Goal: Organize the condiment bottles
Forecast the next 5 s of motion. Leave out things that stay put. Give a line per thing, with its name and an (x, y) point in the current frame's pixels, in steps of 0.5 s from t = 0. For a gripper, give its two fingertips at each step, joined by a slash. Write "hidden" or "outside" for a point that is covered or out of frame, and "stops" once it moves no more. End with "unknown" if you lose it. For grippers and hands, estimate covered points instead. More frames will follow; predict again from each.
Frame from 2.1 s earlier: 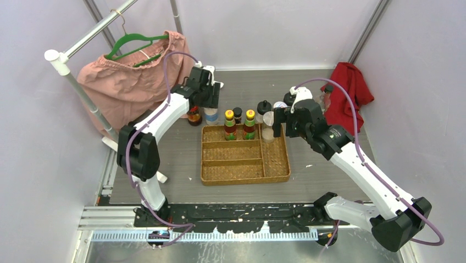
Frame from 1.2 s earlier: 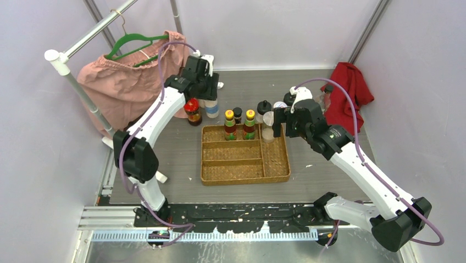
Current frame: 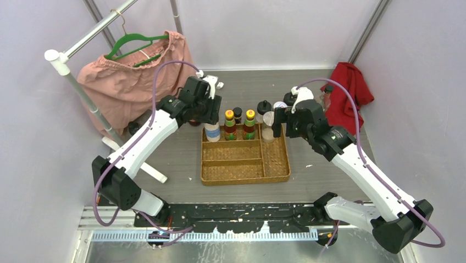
robot's left gripper: (204, 116)/(217, 119) (207, 115)/(219, 118) (207, 118)/(220, 121) (206, 115)/(221, 119) (197, 102)/(217, 106) (195, 107)/(215, 111) (194, 109)/(214, 114) stops
robot's right gripper: (273, 127)/(295, 124) (273, 128)/(296, 125) (273, 128)/(296, 125) (273, 127)/(296, 125) (266, 90)/(289, 89) (257, 101)/(278, 97) (256, 112)/(275, 108) (257, 114)/(271, 111) (260, 111)/(270, 110) (257, 98)/(276, 95) (253, 101)/(272, 98)

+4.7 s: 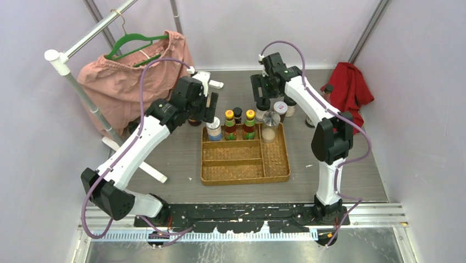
black-lid shaker of white powder: (263, 110) (263, 110) (263, 110) (266, 97) (265, 98) (258, 116) (251, 134) (247, 142) (249, 147) stops
robot's right gripper: (256, 100)/(274, 97) (253, 103)/(271, 100) (255, 105)/(269, 103) (258, 96)/(273, 93) (273, 80)/(290, 77) (259, 124)/(275, 116) (248, 141)/(262, 132) (241, 140)/(254, 131) (243, 147)/(256, 139) (241, 150)/(254, 142) (240, 149)/(257, 139)

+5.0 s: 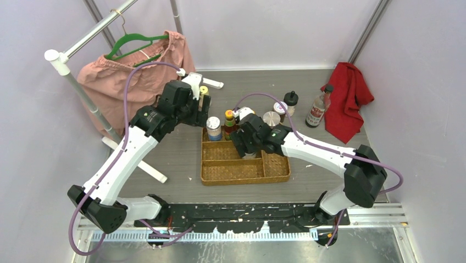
small dark spice jar with black cap: (237, 116) (237, 116) (237, 116) (237, 116) (237, 116) (238, 116) (240, 110) (249, 87) (250, 112) (242, 141) (232, 146)
robot's right gripper: (240, 149)/(257, 139) (236, 108)/(258, 98) (231, 91)/(249, 85) (229, 116)/(244, 110) (228, 114)/(242, 108) (233, 114)/(243, 110) (236, 109)/(245, 105) (245, 78)/(256, 74) (248, 108)/(259, 101) (238, 138)/(247, 130) (228, 143)/(236, 135)

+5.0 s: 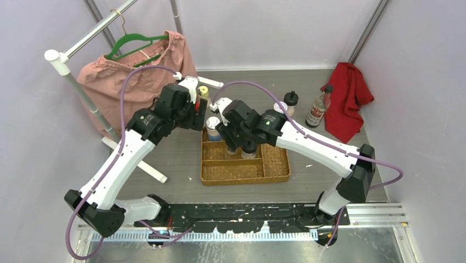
robot's left gripper: (183, 115)/(203, 120) (161, 115)/(187, 116) (159, 119)/(186, 120) (159, 119)/(186, 120) (161, 119)/(187, 120) (173, 113)/(198, 116) (178, 106)/(202, 108) stops
robot's right gripper: (228, 143)/(236, 135) (223, 145)/(231, 138) (225, 151)/(232, 144) (224, 150)/(232, 143) (224, 152)/(236, 140) (262, 79)/(283, 75) (270, 93)/(288, 92) (271, 96)/(290, 96) (270, 112)/(288, 112) stops

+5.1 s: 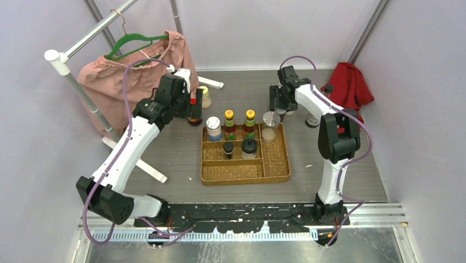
brown sauce jar with white lid: (280, 112) (285, 93) (293, 106) (289, 131) (277, 142) (271, 144) (270, 147) stops
robot's left gripper: (176, 109)/(199, 111) (176, 109)/(199, 111) (177, 111)/(200, 113) (177, 113)/(200, 115) (176, 113)/(199, 116) (176, 113)/(199, 116) (176, 114)/(199, 117) (176, 114)/(199, 117) (176, 114)/(199, 117) (178, 96)/(200, 96) (180, 100)/(200, 99)
robot's right gripper: (272, 110)/(286, 110) (279, 90)/(294, 90) (294, 93)/(312, 93) (280, 138)/(297, 134) (271, 140)/(286, 137) (265, 143)/(279, 140) (263, 146)/(278, 142) (265, 148)/(280, 144) (262, 147)/(282, 142) (271, 117)/(295, 113) (275, 124)/(298, 119)

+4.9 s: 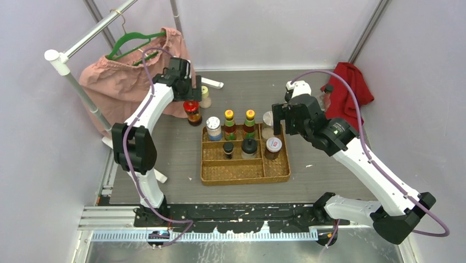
beige shaker with pale yellow cap: (205, 97) (205, 97) (205, 97) (205, 97) (205, 97) (205, 97) (203, 85) (197, 91) (201, 140) (212, 144) (215, 141)
robot's left gripper: (179, 100)/(199, 100) (190, 90)/(208, 91) (196, 90)/(210, 91) (198, 95)/(210, 96) (199, 94)/(210, 96) (200, 94)/(209, 95) (197, 75)/(207, 77) (188, 82)/(200, 85) (195, 136)/(206, 140) (206, 137)/(216, 141) (207, 137)/(218, 140)
robot's right gripper: (275, 123)/(299, 119) (274, 124)/(298, 120) (274, 126)/(298, 121) (274, 130)/(297, 125) (274, 131)/(297, 126) (274, 132)/(297, 126) (272, 131)/(295, 126) (273, 131)/(296, 126) (277, 128)/(300, 123) (281, 129)/(305, 124) (282, 132)/(306, 127)

